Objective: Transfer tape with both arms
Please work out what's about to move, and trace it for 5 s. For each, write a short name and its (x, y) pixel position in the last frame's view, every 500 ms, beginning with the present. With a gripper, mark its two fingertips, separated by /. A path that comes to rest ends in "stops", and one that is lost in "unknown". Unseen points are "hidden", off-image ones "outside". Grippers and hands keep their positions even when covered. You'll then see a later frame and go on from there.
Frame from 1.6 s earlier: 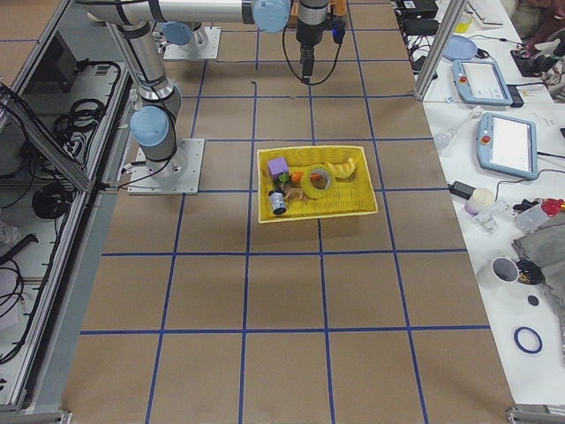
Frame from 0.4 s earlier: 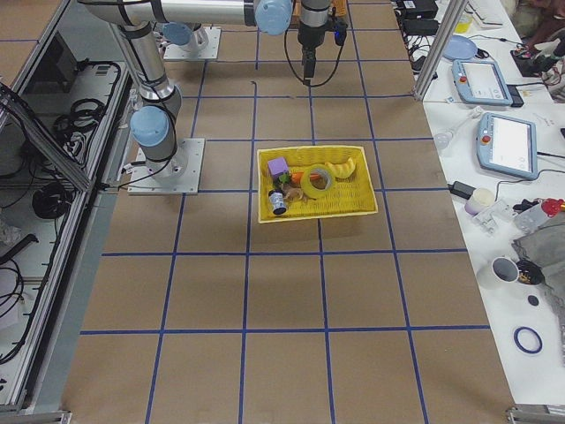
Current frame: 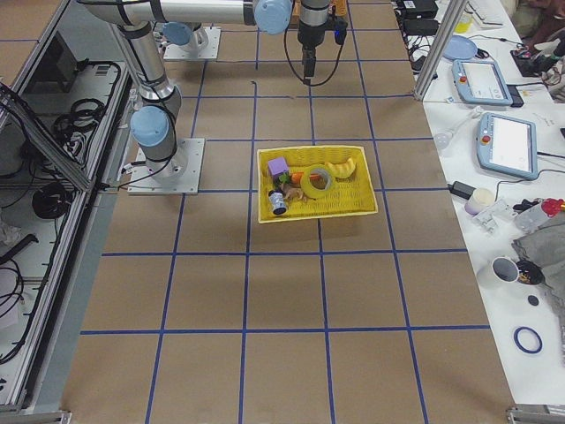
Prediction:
yellow tape roll: (317, 181) (317, 181) (317, 181) (317, 181) (317, 181) (317, 181) (320, 169) (325, 147) (325, 125) (307, 105) (289, 85)
robot's right gripper: (305, 66)/(306, 84) (306, 65)/(306, 83) (307, 72)/(307, 90) (321, 110)/(321, 130) (329, 145)/(328, 166) (324, 159)/(323, 178) (319, 167)/(317, 177) (326, 157)/(326, 162) (330, 106)/(329, 110) (313, 75)/(311, 78) (293, 72)/(290, 75)

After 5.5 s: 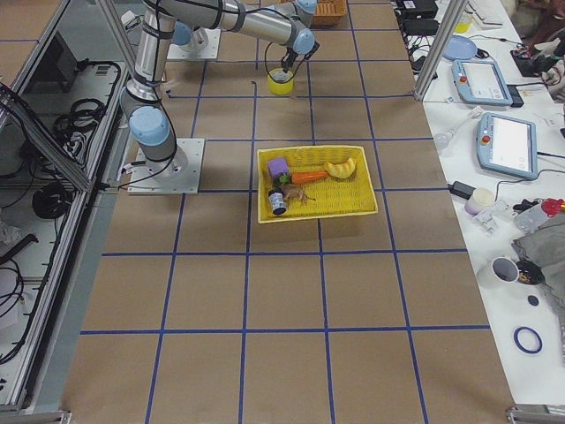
yellow tape roll: (280, 81) (280, 81) (280, 81) (280, 81) (280, 81) (280, 81) (280, 81) (280, 81) (282, 77) (293, 54) (304, 32)
robot's left gripper: outside/(307, 4) outside/(307, 4) (299, 1)/(299, 12) (293, 15)/(291, 26) (292, 41)/(290, 51) (293, 58)/(292, 68) (290, 65)/(289, 75) (287, 69)/(285, 79) (287, 75)/(286, 78) (294, 63)/(293, 65) (307, 24)/(306, 26)
robot's right gripper: (290, 68)/(286, 72) (307, 61)/(298, 73) (314, 76)/(310, 91) (312, 74)/(310, 90) (307, 69)/(309, 86) stops

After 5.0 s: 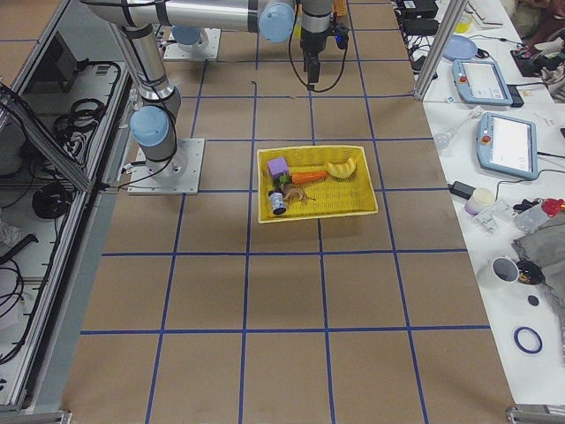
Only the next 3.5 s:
robot's left gripper: (307, 20)/(307, 22) outside outside outside/(310, 0) outside outside outside outside
robot's right gripper: (307, 73)/(310, 90) (307, 73)/(310, 90) (307, 72)/(310, 89) (308, 72)/(311, 89) (307, 72)/(310, 89) (294, 67)/(296, 85) stops

